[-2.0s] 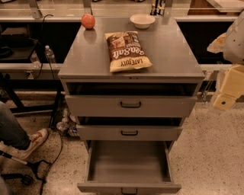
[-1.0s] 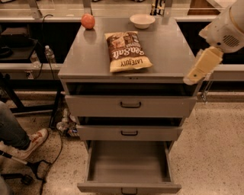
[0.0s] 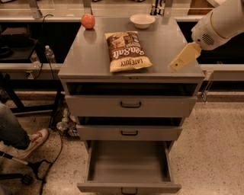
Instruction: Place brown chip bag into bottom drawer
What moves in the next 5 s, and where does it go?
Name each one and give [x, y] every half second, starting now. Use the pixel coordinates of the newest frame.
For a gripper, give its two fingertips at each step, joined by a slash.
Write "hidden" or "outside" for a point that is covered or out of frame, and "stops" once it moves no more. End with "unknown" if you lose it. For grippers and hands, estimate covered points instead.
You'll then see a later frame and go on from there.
brown chip bag: [127, 51] [127, 51] [127, 51] [127, 51] [127, 51] [127, 51] [126, 50] [131, 51] [142, 57] [150, 61] [150, 62]
robot gripper: [170, 70]/[169, 67] [157, 72]/[156, 69] [139, 72]/[137, 69] [127, 70]/[126, 67] [119, 67]/[118, 64] [114, 66]/[114, 63] [114, 65]/[114, 62] [133, 58]/[132, 56] [151, 61]/[151, 59] [160, 64]/[160, 62] [159, 66]/[158, 64]

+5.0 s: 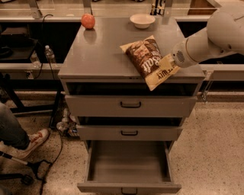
brown chip bag: [150, 62] [149, 61] [149, 60] [149, 60] [149, 60] [148, 59] [148, 56] [152, 57] [159, 56] [162, 65] [173, 81]
robot gripper: [159, 66]/[158, 64] [157, 65]/[157, 62] [149, 66]/[149, 63] [138, 69]/[138, 64] [127, 72]/[130, 63] [127, 70]/[132, 60] [135, 62]/[136, 58] [143, 60]/[144, 56] [150, 59]/[151, 55] [153, 66]/[154, 62] [164, 82]/[165, 77]

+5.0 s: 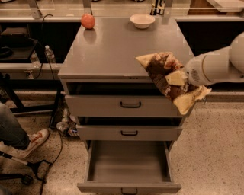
brown chip bag: [173, 81] [177, 101] [176, 117] [173, 128] [167, 141] [157, 165] [152, 174] [145, 173] [134, 170] [127, 168] [126, 167]
robot gripper: [164, 82]/[165, 77] [167, 100]/[169, 96] [165, 116]/[167, 112] [163, 128]/[165, 124] [158, 141]/[160, 137] [149, 165]/[150, 162] [144, 174]/[145, 170] [139, 173]/[139, 170] [129, 170]/[130, 167] [123, 168]/[124, 165] [122, 167]/[123, 164]

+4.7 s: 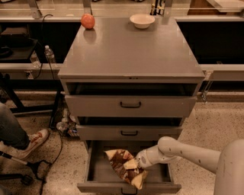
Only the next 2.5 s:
brown chip bag: [127, 168] [126, 166] [128, 164] [129, 162] [127, 163] [127, 163]
robot gripper: [123, 168]/[124, 165] [121, 166]/[122, 163] [123, 164]/[124, 161] [124, 161]/[126, 157] [119, 161]/[123, 153] [122, 159]/[126, 152]

